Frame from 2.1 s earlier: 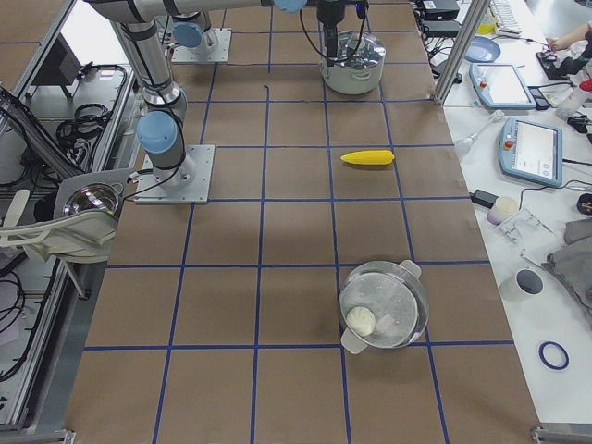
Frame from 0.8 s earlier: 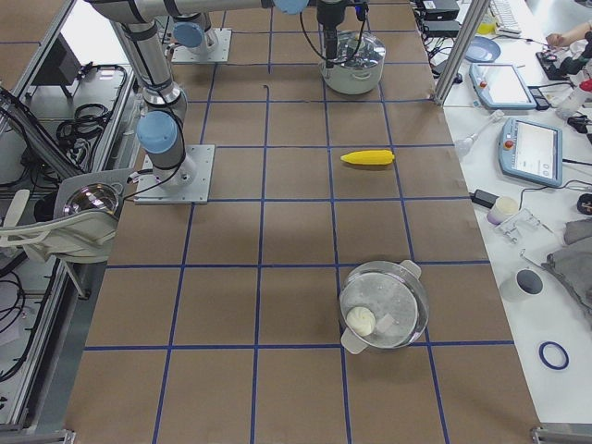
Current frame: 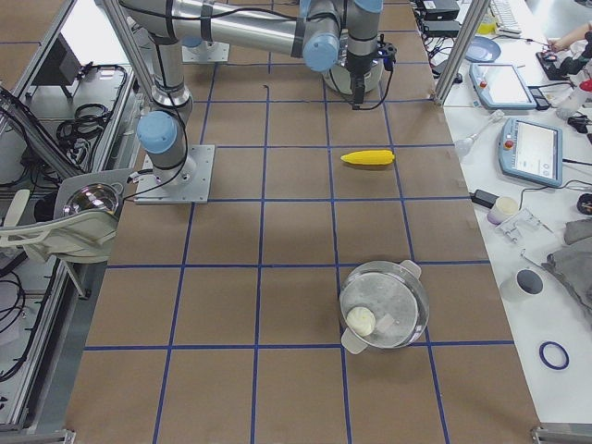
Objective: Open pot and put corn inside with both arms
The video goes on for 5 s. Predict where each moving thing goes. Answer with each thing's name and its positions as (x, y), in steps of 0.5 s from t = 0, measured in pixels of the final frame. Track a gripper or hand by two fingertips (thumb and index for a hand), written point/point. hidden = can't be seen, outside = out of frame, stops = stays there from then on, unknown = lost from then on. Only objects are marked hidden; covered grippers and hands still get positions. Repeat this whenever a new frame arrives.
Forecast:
yellow corn cob: (368, 157) (368, 157) (368, 157) (368, 157) (368, 157) (368, 156) (369, 157) (369, 157) (373, 138) (376, 120) (373, 108)
human hand: (548, 41)/(549, 49) (549, 39)/(551, 47) (557, 33)/(556, 42) (565, 26)/(561, 36) (562, 24)/(555, 36) (558, 22)/(549, 37) (554, 29)/(550, 42) (549, 41)/(554, 50) (551, 38)/(555, 48) stops
robot's left gripper: outside outside outside outside outside outside outside outside (346, 1)/(349, 11) (361, 21)/(366, 33) (362, 30)/(366, 43)
robot's right gripper: (354, 90)/(356, 109) (370, 126)/(372, 145) (376, 146)/(377, 165) (378, 145)/(380, 164) (374, 145)/(376, 164) (372, 148)/(375, 164) (373, 151)/(376, 164) (375, 153)/(377, 161) (380, 138)/(381, 144) (383, 116)/(384, 122) (380, 102)/(381, 108)

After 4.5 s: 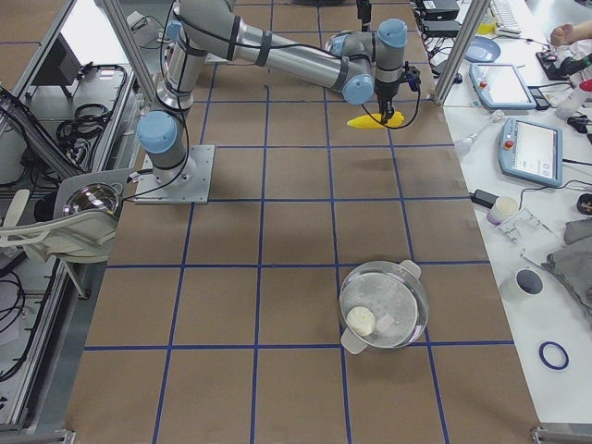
yellow corn cob: (376, 120) (373, 108) (370, 96) (366, 85) (362, 74) (358, 63) (352, 33) (351, 37) (352, 48) (352, 59) (352, 63)
glass pot lid: (354, 47) (354, 47) (354, 47) (354, 43) (355, 35) (355, 26) (354, 15) (353, 14) (351, 15) (350, 16) (345, 19)
human hand: (552, 36)/(555, 45) (553, 36)/(556, 46) (554, 37)/(556, 46) (556, 34)/(555, 45) (560, 28)/(552, 43) (564, 22)/(550, 41) (567, 23)/(557, 36) (567, 21)/(558, 33) (566, 19)/(557, 31) (565, 17)/(556, 28) (559, 23)/(553, 34)
robot's left gripper: (361, 21)/(365, 32) (363, 30)/(366, 43) (358, 35)/(361, 47) (357, 38)/(359, 46) (359, 32)/(361, 39) (361, 9)/(363, 16) outside/(359, 4) outside/(353, 2) (350, 0)/(350, 6) (353, 1)/(353, 6) (349, 10)/(348, 15)
robot's right gripper: (383, 117)/(384, 122) (380, 103)/(382, 108) (376, 90)/(378, 95) (374, 87)/(376, 92) (374, 85)/(376, 91) (367, 63)/(368, 69) (358, 30)/(358, 35) (358, 24)/(359, 30) (360, 31)/(360, 39) (360, 28)/(360, 41) (359, 21)/(361, 38)

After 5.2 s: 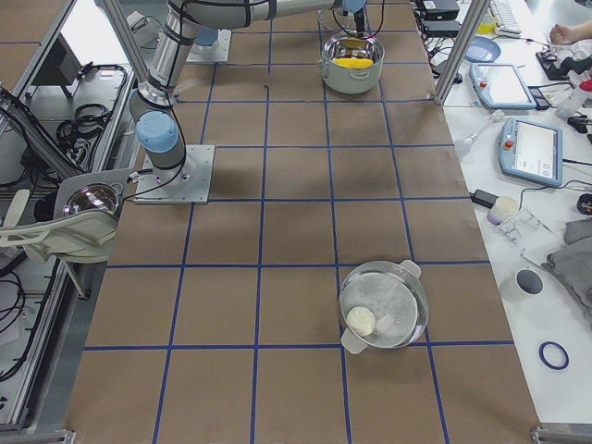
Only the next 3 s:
glass pot lid: (343, 20) (340, 24) (336, 27) stops
robot's left gripper: (346, 12)/(345, 17) (337, 19)/(336, 24) (336, 17)/(334, 24) outside/(339, 8) outside outside outside
robot's right gripper: (358, 22)/(361, 38) (352, 29)/(356, 46) (329, 40)/(334, 57) (333, 49)/(339, 66) (334, 49)/(339, 66) (336, 52)/(340, 69) (337, 56)/(341, 73)

